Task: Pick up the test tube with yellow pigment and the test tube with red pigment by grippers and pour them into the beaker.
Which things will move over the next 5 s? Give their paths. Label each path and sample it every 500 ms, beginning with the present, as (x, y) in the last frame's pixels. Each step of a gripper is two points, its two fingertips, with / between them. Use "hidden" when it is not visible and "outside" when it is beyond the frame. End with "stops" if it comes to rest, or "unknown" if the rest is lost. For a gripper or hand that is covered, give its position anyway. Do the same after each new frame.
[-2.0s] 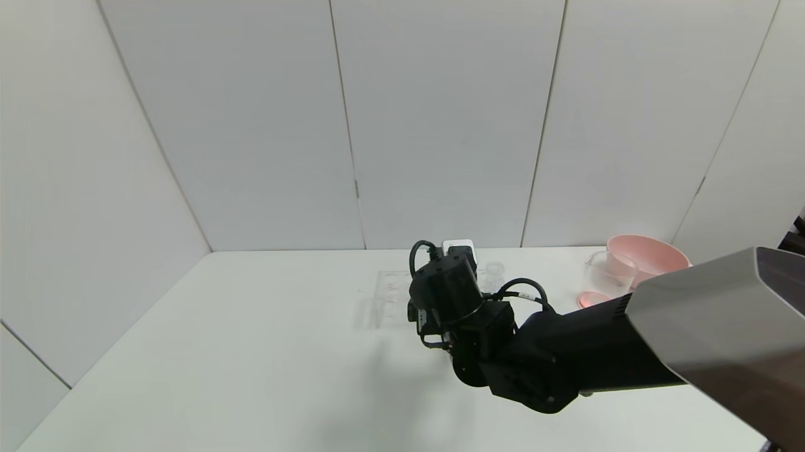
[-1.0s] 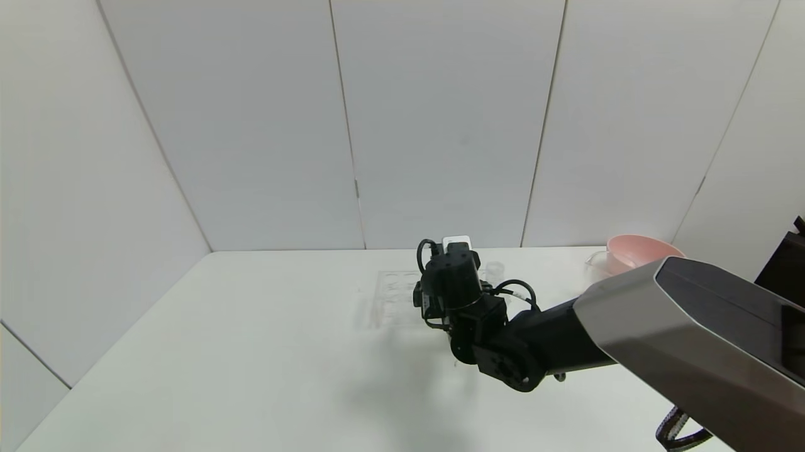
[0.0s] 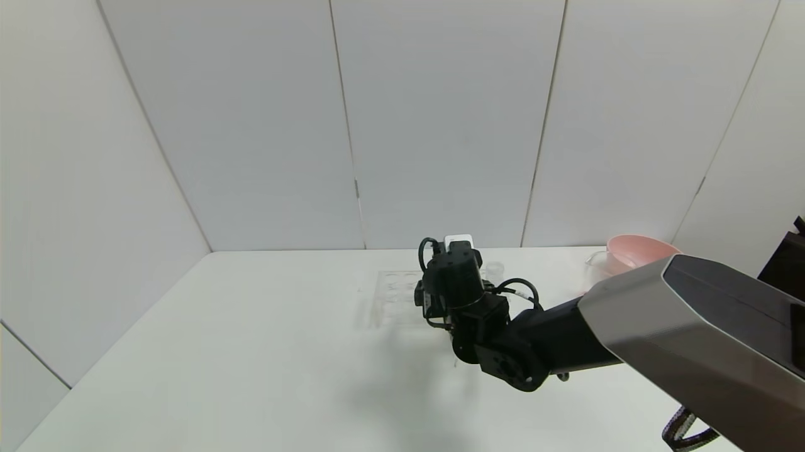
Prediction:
test tube with yellow pigment: hidden hidden hidden hidden hidden hidden hidden (467, 276) (477, 292) (538, 292) (615, 277)
robot's right gripper: (425, 282)/(475, 279) (438, 282)/(466, 281) (447, 282)/(461, 281) (447, 281)/(461, 280) (448, 279)/(461, 279) (449, 272)/(463, 271) (452, 248)/(467, 248) (457, 250)/(473, 249) (467, 282)/(483, 278) (524, 291)/(537, 285) (603, 272)/(614, 267)

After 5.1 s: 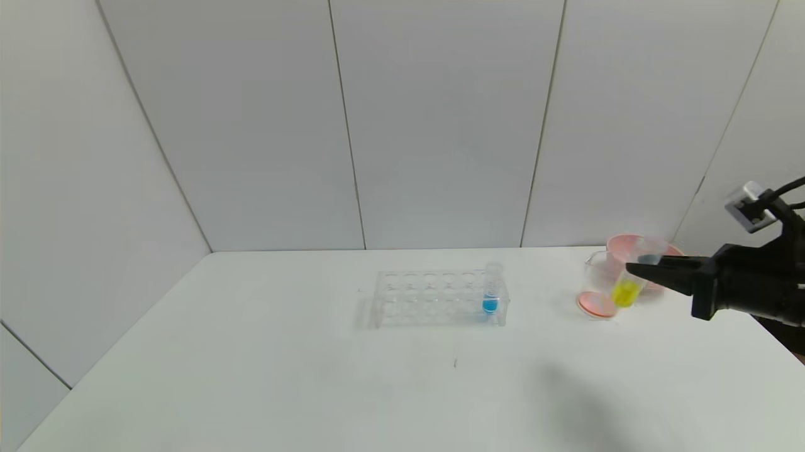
test tube with yellow pigment: (636, 272) (671, 262) (699, 254) (700, 250) (682, 247) (664, 246) (669, 242) (671, 237) (666, 235) (660, 235) (659, 236)
robot's right gripper: (626, 269)/(635, 263) (684, 251)/(692, 245) (697, 256)/(703, 250) (695, 245)/(700, 237) (676, 246)/(679, 236) (658, 247)/(661, 237) (659, 242)/(661, 231) (665, 240)/(667, 228) (659, 238)/(661, 226) (654, 241)/(656, 228) (651, 242)/(652, 229)

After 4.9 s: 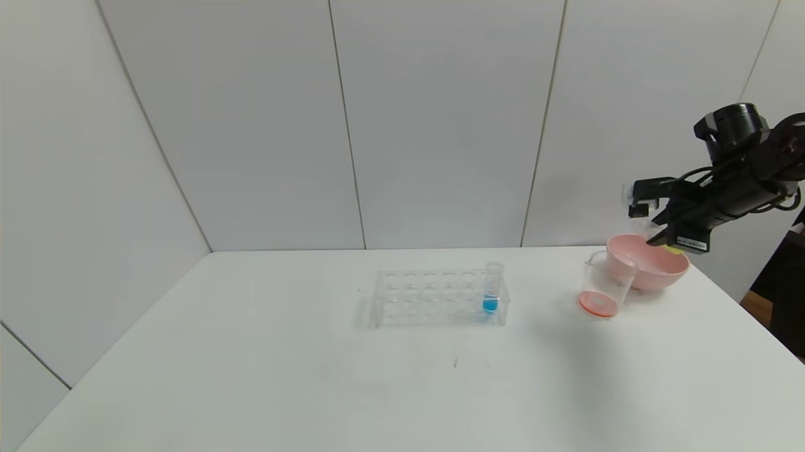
test tube with yellow pigment: (659, 236) (658, 238) (658, 239) (658, 239) (658, 238) (659, 235) (661, 232) (662, 228) (662, 224) stops
robot's right gripper: (651, 241)/(652, 228) (652, 244)/(653, 231) (660, 244)/(661, 231) (662, 245)/(662, 232) (661, 246)/(660, 233) (663, 244)/(661, 230) (662, 241)/(659, 227) (662, 236)/(659, 222) (668, 231)/(663, 218) stops

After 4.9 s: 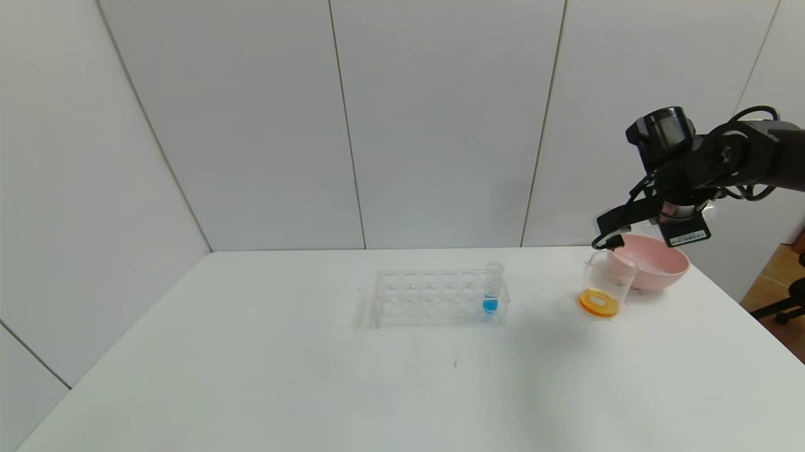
test tube with yellow pigment: (664, 218) (664, 219) (666, 218) (687, 207) (708, 195) (717, 183) (698, 194) (664, 217) (653, 229) (650, 231) (642, 251)
robot's right gripper: (672, 228)/(666, 214) (673, 227)/(667, 213) (653, 228)/(650, 214) (658, 240)/(660, 227) (700, 212)/(709, 204) (717, 175)/(732, 173) (695, 183)/(709, 183) (662, 209)/(675, 209) (652, 221)/(665, 222) (651, 223)/(664, 223) (642, 224)/(675, 226)

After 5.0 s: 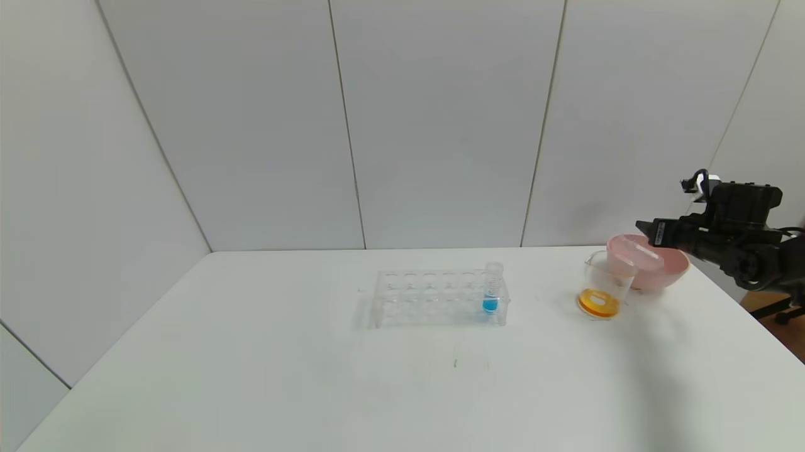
robot's right gripper: (642, 224)/(675, 226) (638, 223)/(680, 226) (615, 209)/(662, 214) (595, 198)/(649, 202) (666, 166)/(740, 169) outside outside stops

